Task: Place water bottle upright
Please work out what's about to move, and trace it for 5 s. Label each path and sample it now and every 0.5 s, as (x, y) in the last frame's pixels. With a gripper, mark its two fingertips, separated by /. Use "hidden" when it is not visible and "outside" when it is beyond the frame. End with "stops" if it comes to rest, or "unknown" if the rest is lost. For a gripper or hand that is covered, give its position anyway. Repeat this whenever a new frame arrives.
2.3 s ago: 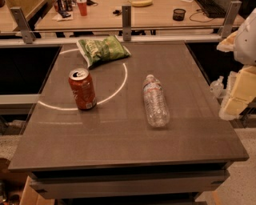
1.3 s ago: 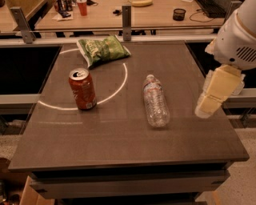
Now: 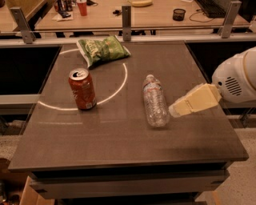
robot gripper with cream fingers: (171, 111)/(221, 94) (166, 100)/(217, 94) (157, 91)/(208, 89) (151, 86)/(200, 84) (146, 87)/(196, 88) (135, 90)/(188, 94) (124, 93)/(180, 98) (117, 93)/(174, 97) (118, 94)/(168, 95) (138, 93)/(166, 94) (143, 90)/(164, 90)

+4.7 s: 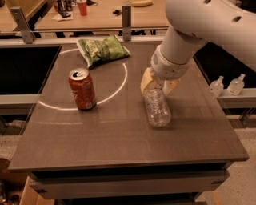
clear plastic water bottle: (156, 101) (156, 95) (154, 91) (148, 80) (141, 69) (137, 61) (136, 60) (133, 70) (134, 80) (136, 92) (138, 100)
robot gripper with cream fingers: (144, 93)/(166, 94) (143, 88)/(162, 87) (141, 83)/(159, 80) (137, 72)/(151, 67) (134, 61)/(143, 53) (131, 53)/(138, 43) (130, 54)/(137, 43) (130, 65)/(137, 58) (132, 79)/(139, 70) (135, 93)/(141, 81) (136, 104)/(144, 90)

